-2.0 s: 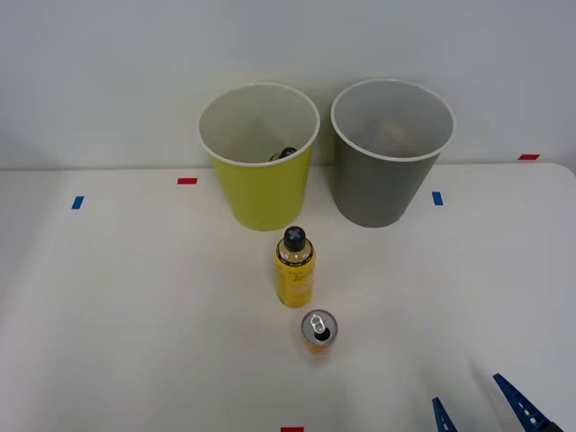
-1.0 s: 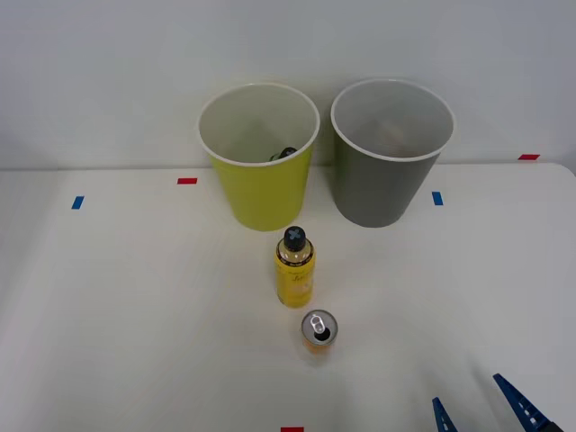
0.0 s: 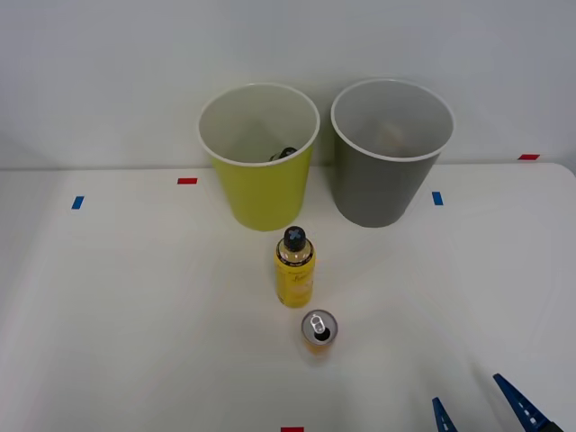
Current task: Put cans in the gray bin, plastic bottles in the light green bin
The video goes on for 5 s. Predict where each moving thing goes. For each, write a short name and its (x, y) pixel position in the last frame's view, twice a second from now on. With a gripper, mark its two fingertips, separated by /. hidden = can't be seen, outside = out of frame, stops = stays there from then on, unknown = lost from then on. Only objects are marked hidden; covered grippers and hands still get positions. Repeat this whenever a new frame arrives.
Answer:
robot's right gripper: (440, 405)/(496, 382) (440, 405)/(496, 382) (446, 411)/(500, 384) (424, 414)/(477, 376) (393, 405)/(444, 365) (383, 399)/(432, 356) (339, 386)/(385, 340) (310, 375)/(355, 326) (296, 356)/(340, 310) (283, 351)/(328, 307) (287, 346)/(333, 303)

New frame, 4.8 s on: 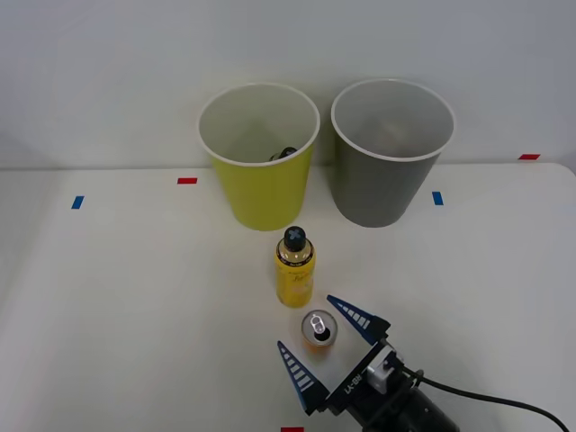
orange and white can: (319, 337) (319, 337) (319, 337) (319, 337) (319, 337) (318, 337) (328, 342) (377, 330) (414, 265) (422, 170) (429, 84)
robot's right gripper: (284, 345)/(329, 302) (289, 347)/(335, 304) (283, 346)/(329, 303) (268, 338)/(317, 296) (278, 338)/(326, 297) (291, 328)/(315, 307) (308, 324)/(311, 321) (364, 318)/(367, 316) (426, 264)/(429, 262) (436, 154)/(440, 153) (433, 52)/(436, 53)

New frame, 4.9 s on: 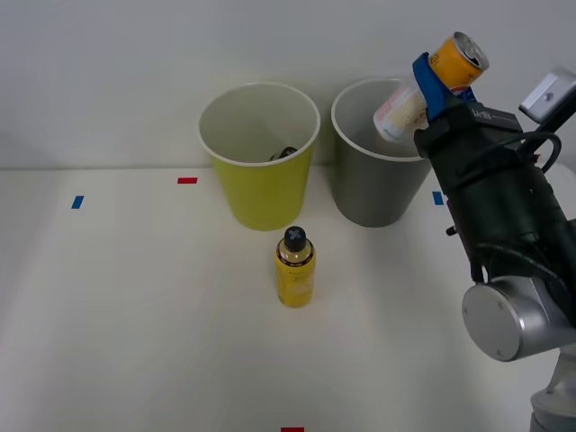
orange and white can: (429, 88) (428, 56) (424, 50) (418, 58) (406, 87) (392, 121) (380, 157) stops
robot's right gripper: (432, 62)/(435, 63) (437, 18)/(440, 20) (420, 23)/(424, 24) (416, 37)/(420, 38) (416, 37)/(420, 38) (401, 36)/(434, 43) (388, 40)/(442, 51) (388, 40)/(442, 51) (390, 38)/(445, 50) (426, 55)/(482, 67) (456, 139)/(515, 148)

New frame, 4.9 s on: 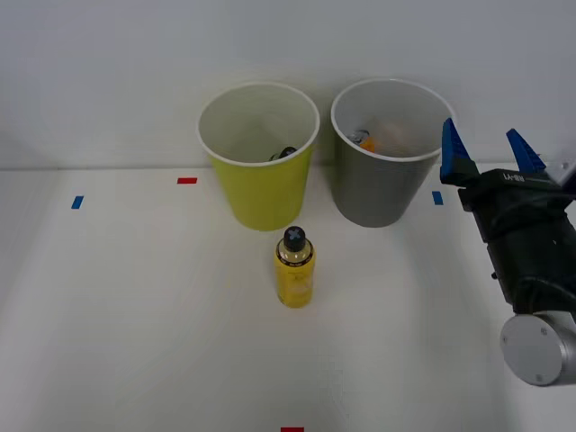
robot's right gripper: (452, 125)/(509, 135) (466, 222)/(530, 228) (460, 311)/(533, 310) (469, 362)/(543, 367) (480, 383)/(558, 391) (469, 406)/(540, 406) (466, 406)/(534, 401) (480, 395)/(554, 400) (483, 405)/(558, 415) (475, 394)/(547, 398) (470, 389)/(538, 388)

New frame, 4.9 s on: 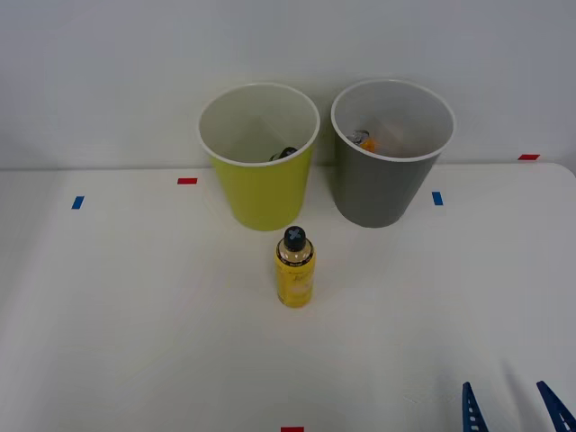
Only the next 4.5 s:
robot's right gripper: (470, 390)/(538, 389) (468, 386)/(534, 386) (459, 389)/(526, 385) stops

